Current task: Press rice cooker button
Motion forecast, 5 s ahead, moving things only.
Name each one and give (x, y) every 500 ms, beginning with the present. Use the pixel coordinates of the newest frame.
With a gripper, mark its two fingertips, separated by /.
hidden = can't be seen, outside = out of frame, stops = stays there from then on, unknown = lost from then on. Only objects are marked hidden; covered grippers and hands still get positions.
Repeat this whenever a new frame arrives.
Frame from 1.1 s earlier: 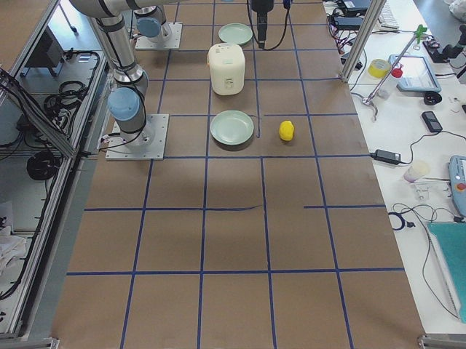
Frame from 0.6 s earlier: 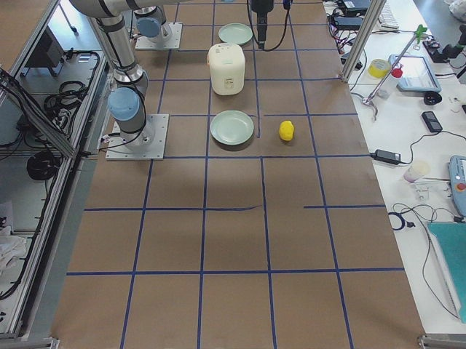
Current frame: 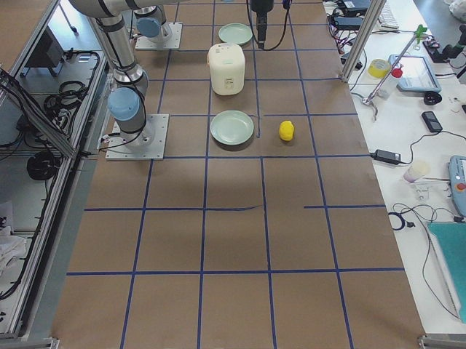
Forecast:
black robot gripper: (261, 49)/(261, 47) (260, 49)/(260, 48) (260, 49)/(260, 48) (260, 49)/(260, 48) (259, 49)/(259, 48) (251, 53)/(252, 52) (242, 57)/(243, 56) (234, 62)/(235, 60) (233, 54)/(234, 53) (231, 54)/(232, 52) (228, 57)/(228, 55)

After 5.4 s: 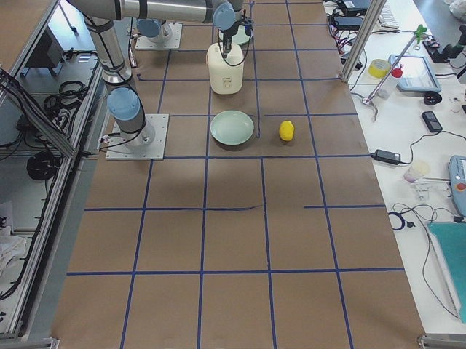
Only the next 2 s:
black robot gripper: (225, 59)/(226, 57) (227, 57)/(228, 56) (229, 56)/(230, 54) (239, 54)/(240, 52) (251, 52)/(252, 51)

